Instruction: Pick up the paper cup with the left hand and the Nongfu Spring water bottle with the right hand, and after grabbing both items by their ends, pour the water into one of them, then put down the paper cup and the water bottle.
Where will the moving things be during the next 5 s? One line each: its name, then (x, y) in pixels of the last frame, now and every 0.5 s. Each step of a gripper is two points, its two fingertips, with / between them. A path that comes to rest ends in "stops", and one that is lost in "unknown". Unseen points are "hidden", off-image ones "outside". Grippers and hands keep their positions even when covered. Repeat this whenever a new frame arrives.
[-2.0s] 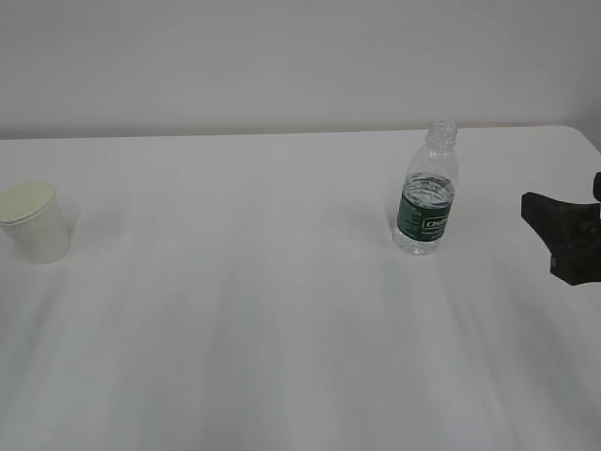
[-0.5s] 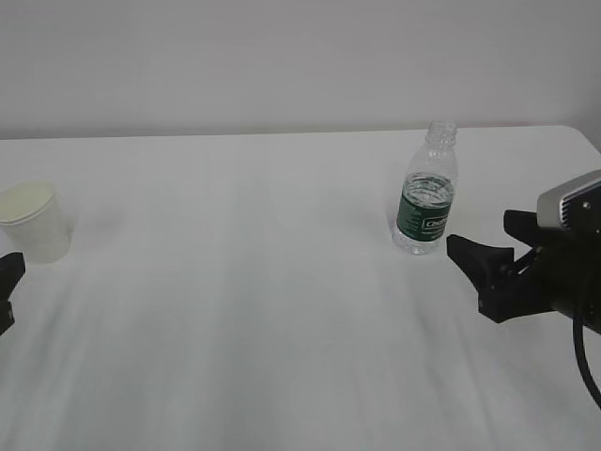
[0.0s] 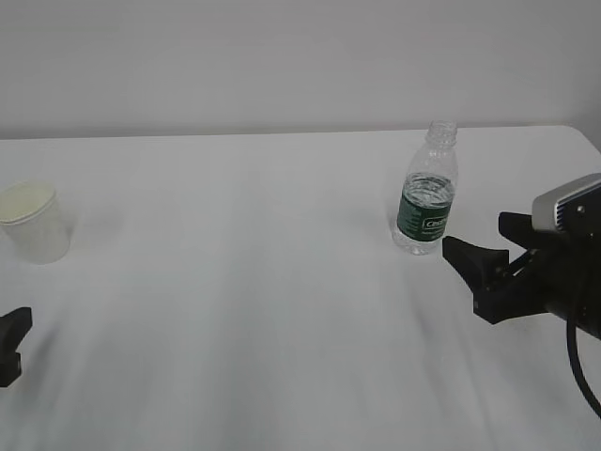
robot's left gripper: outside/(24, 315) outside/(24, 318) outside/(24, 318) outside/(26, 318) outside/(34, 307) outside/(35, 305) outside/(35, 304) outside/(35, 304) outside/(35, 304) outside/(38, 293) outside/(39, 287)
robot's right gripper: (447, 248)/(496, 225) (436, 260)/(482, 239) (437, 274)/(483, 256) (445, 274)/(492, 256) (444, 279)/(491, 261) (435, 272)/(480, 255) (425, 250)/(470, 234) (419, 237)/(462, 221) (412, 239)/(455, 226) (407, 235)/(448, 223) (400, 224)/(440, 213)

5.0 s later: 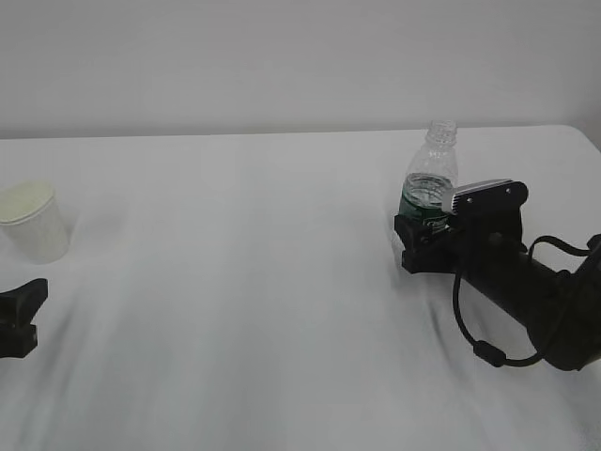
clear water bottle with green label: (428, 192) (428, 192) (428, 192) (426, 192) (425, 190) (426, 175) (429, 182) stops
robot's left gripper: outside/(39, 287) outside/(39, 287) outside/(39, 287) outside/(39, 288) outside/(36, 287) outside/(27, 286) outside outside outside/(14, 268) outside/(22, 233) outside/(29, 237)
robot's right gripper: (400, 224)/(440, 213) (393, 210)/(433, 199) (392, 212)/(431, 201) (395, 210)/(425, 202) (391, 211)/(419, 202) (393, 195)/(421, 184) (396, 207)/(424, 196) (391, 208)/(419, 196) stops

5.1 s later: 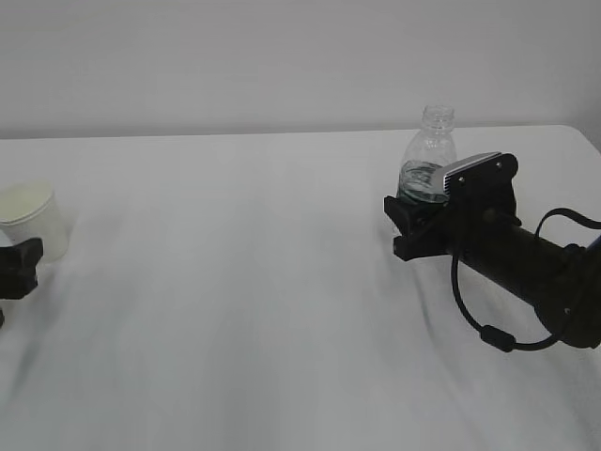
white paper cup: (36, 224) (36, 224) (36, 224) (36, 224) (37, 222) (38, 221) (38, 220) (37, 219) (36, 219) (36, 219) (51, 211)
robot's left gripper: outside/(34, 247) (3, 275)/(50, 276) (7, 252)/(53, 253) (5, 244)/(52, 245) (6, 227)/(52, 228) (15, 233)/(60, 234) (15, 214)/(61, 215) (15, 208)/(61, 209) (18, 213)/(60, 214) (18, 214)/(60, 215) (30, 214)/(67, 215)

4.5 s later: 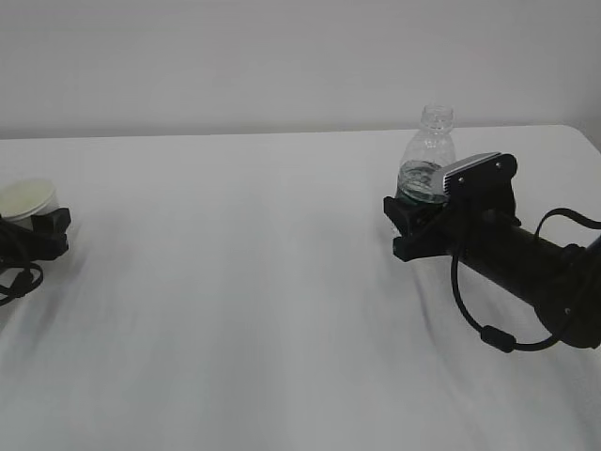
white paper cup: (36, 219) (51, 211) (66, 203) (91, 208) (121, 224) (161, 241) (210, 262) (261, 284) (285, 298) (293, 307) (300, 317)
clear water bottle with green label: (424, 181) (423, 182) (421, 183) (413, 189) (401, 197) (388, 207) (381, 213) (374, 219) (370, 219) (367, 216) (364, 212)
robot's left gripper: (18, 214)/(60, 215) (29, 214)/(67, 215) (55, 199)/(89, 203) (92, 202)/(120, 212) (122, 216)/(145, 231) (167, 229)/(186, 250) (218, 230)/(234, 257) (283, 265)/(296, 301) (293, 284)/(306, 322) (301, 290)/(312, 330) (317, 305)/(327, 347)
robot's right gripper: (389, 205)/(417, 193) (389, 205)/(417, 193) (389, 205)/(416, 193) (378, 213)/(404, 198) (368, 221)/(392, 204) (356, 233)/(378, 214) (347, 244)/(367, 222) (339, 249)/(358, 225) (335, 252)/(352, 228) (333, 238)/(351, 211) (329, 239)/(345, 210)

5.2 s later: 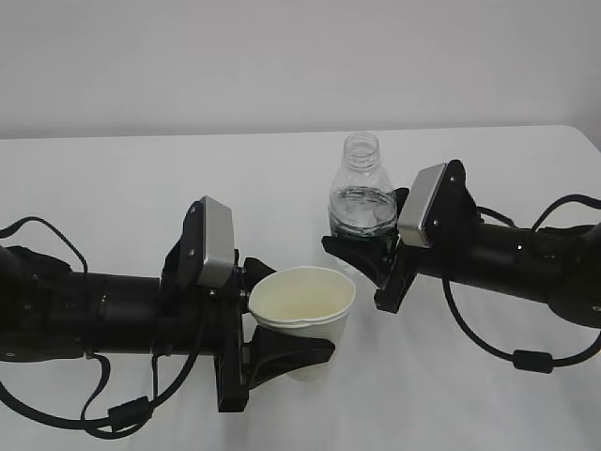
white paper cup: (303, 321) (304, 320) (304, 318) (301, 313) (297, 306) (297, 299) stops
clear water bottle with green label: (362, 210) (357, 207) (355, 204) (357, 199) (358, 192) (358, 188) (357, 190) (356, 192) (356, 195) (356, 193) (357, 189)
robot's left gripper: (317, 304)/(327, 346) (318, 302)/(329, 345) (318, 300)/(329, 343) (313, 293)/(326, 333) (306, 289)/(321, 326) (308, 282)/(323, 318) stops
robot's right gripper: (328, 240)/(343, 209) (318, 240)/(332, 205) (327, 226)/(341, 191) (334, 217)/(348, 181) (337, 201)/(351, 164) (342, 196)/(355, 160) (345, 194)/(357, 157) (347, 194)/(356, 157) (348, 193)/(355, 157) (349, 193)/(355, 157) (350, 180)/(357, 144)

